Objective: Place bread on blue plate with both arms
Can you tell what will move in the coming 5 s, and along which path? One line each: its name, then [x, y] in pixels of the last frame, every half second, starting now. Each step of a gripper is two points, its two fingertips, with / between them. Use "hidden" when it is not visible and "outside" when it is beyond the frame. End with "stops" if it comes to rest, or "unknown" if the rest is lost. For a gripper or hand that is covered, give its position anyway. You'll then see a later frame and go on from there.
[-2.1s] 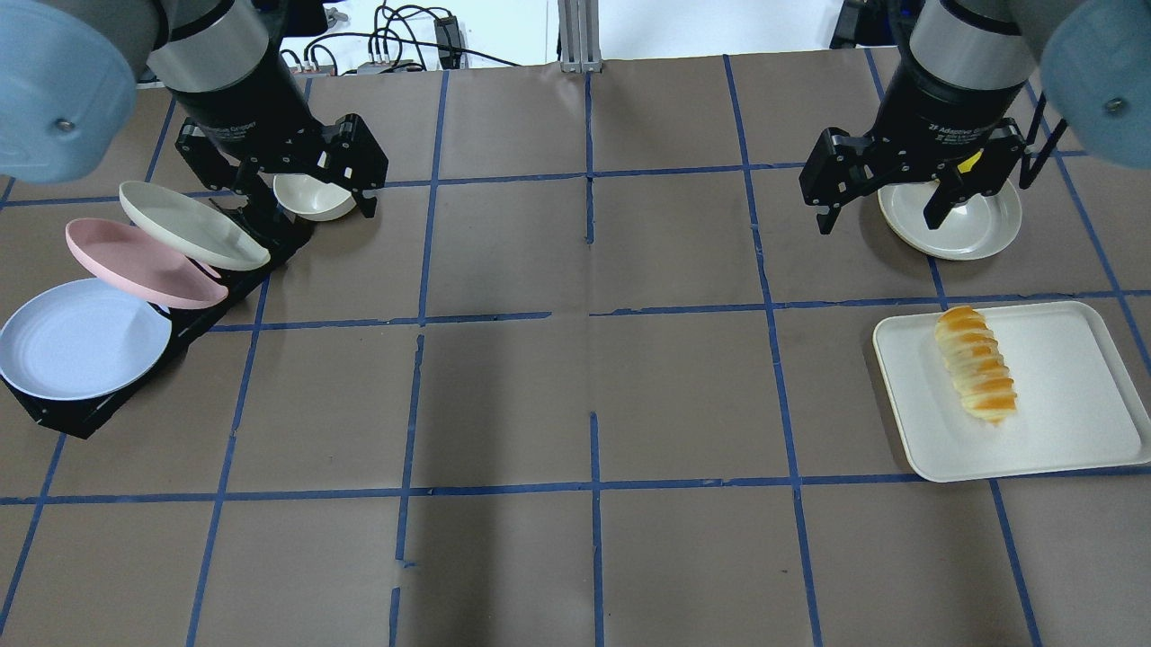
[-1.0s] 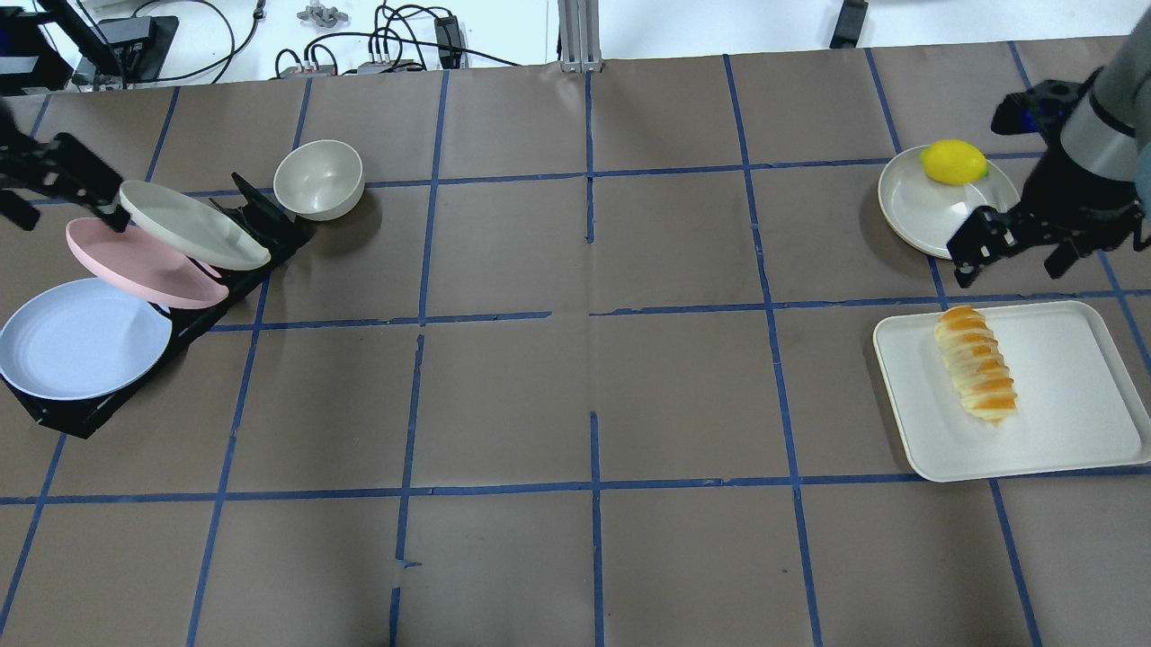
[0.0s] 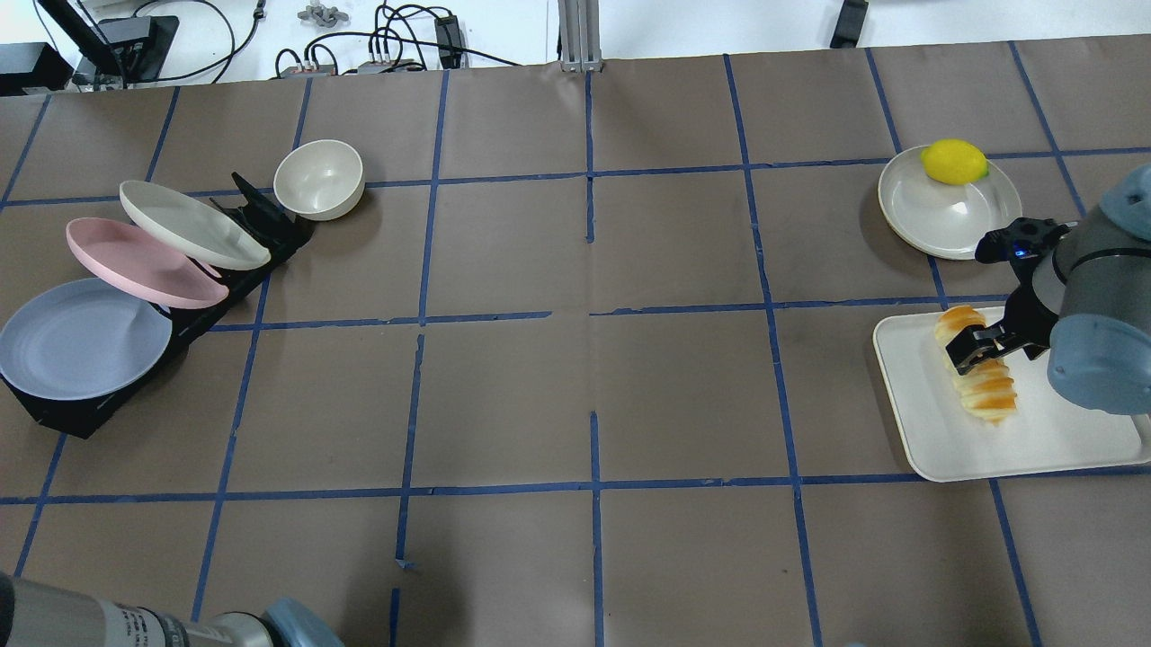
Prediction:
bread loaf: [975, 363] [980, 359] [984, 355] [989, 351] [1061, 318] [1120, 267] [974, 263] [904, 246] [835, 230] [820, 230] [820, 235]
blue plate: [83, 338] [85, 339] [87, 340] [90, 341] [82, 341] [56, 331] [3, 331] [54, 302] [107, 272] [287, 263] [447, 278]
robot's left gripper: outside outside/[17, 336] [14, 331]/[54, 337] [27, 324]/[41, 326] [19, 312]/[22, 313] outside outside outside outside [212, 218]/[215, 218] [375, 246]/[378, 246]
robot's right gripper: [962, 365]/[1027, 352] [946, 368]/[1006, 356] [956, 371]/[989, 363] [982, 354]/[993, 351] [1047, 323]/[1057, 321] [1124, 275]/[1137, 272] [971, 260]/[983, 258] [843, 244]/[854, 243] [814, 218]/[825, 218] [812, 224]/[823, 224] [812, 229]/[822, 228]

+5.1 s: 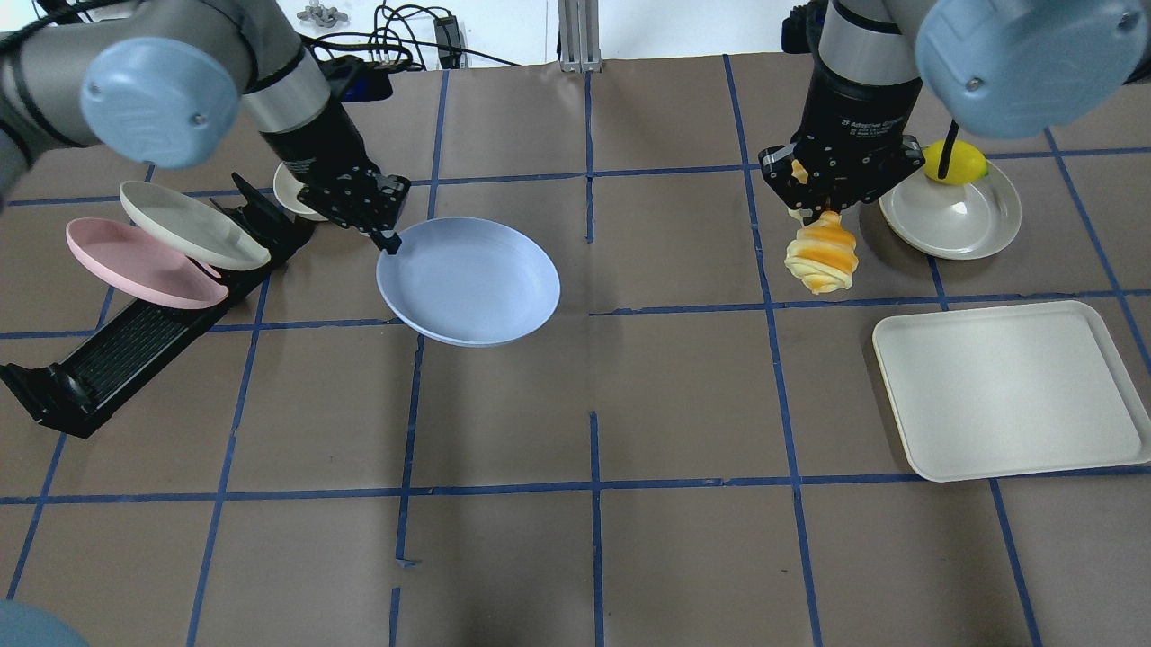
bread loaf: [820, 235] [817, 243] [810, 251] [749, 270] [688, 288] [633, 288] [580, 270] [576, 268] [584, 284] hidden [615, 282]
blue plate: [468, 280] [530, 279] [586, 279] [586, 286] stops
robot's left gripper: [390, 247]/[393, 247] [485, 253]/[488, 253] [513, 251]/[518, 251] [471, 220]/[524, 218] [338, 205]/[416, 214] [284, 203]/[372, 212] [281, 194]/[370, 199] [281, 194]/[370, 199] [278, 196]/[368, 201] stops
robot's right gripper: [811, 229]/[822, 229] [809, 240]/[820, 240] [806, 245]/[816, 244] [780, 264]/[790, 264] [698, 278]/[707, 278] [635, 277]/[644, 277] [582, 257]/[590, 256] [575, 255]/[583, 254] [567, 272]/[599, 268] [560, 290]/[611, 284] [557, 273]/[612, 268]

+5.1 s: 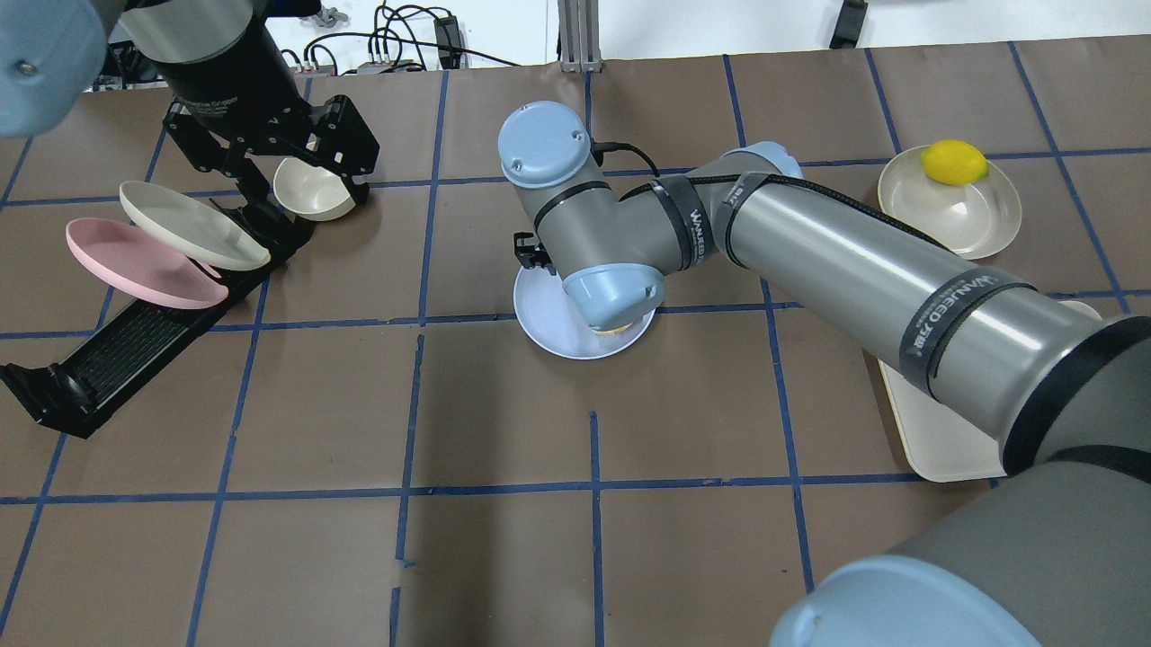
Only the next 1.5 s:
robot's right gripper: [557, 269]/[612, 264] [552, 237]/[607, 233] [643, 144]/[719, 133] [774, 108]/[866, 103]

